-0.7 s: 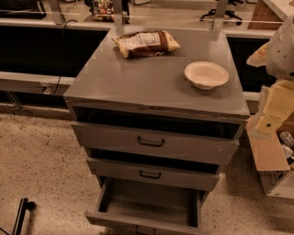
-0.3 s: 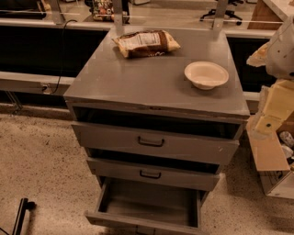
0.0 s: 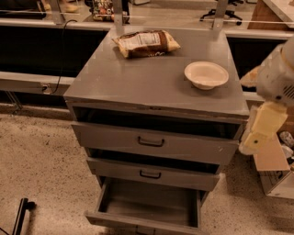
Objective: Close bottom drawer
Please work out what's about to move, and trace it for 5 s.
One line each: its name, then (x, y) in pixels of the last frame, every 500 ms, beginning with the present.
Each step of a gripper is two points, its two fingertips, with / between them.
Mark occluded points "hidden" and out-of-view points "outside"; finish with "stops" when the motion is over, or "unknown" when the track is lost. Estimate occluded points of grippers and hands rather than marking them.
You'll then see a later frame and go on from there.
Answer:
robot gripper: (240, 82)/(246, 151) (231, 127)/(234, 191) (227, 143)/(230, 207) (217, 148)/(222, 213) (195, 174)/(195, 233) (185, 183)/(187, 233) (179, 188)/(183, 233) (176, 192)/(179, 233) (172, 196)/(176, 233) (169, 219)/(173, 233) (168, 231)/(172, 233)

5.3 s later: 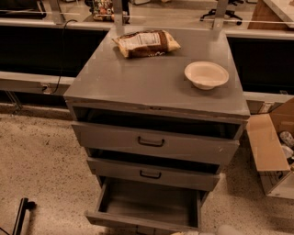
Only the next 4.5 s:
gray drawer with black handle: (148, 208) (148, 208) (148, 207) (149, 206) (149, 205) (150, 201) (150, 197) (151, 193) (152, 188) (152, 186)
robot gripper: (169, 233)/(171, 233) outside outside outside (167, 230)/(166, 233) (167, 223)/(166, 226) (167, 216)/(165, 218) (167, 209)/(166, 211) (169, 201)/(167, 204) (169, 200)/(168, 202)

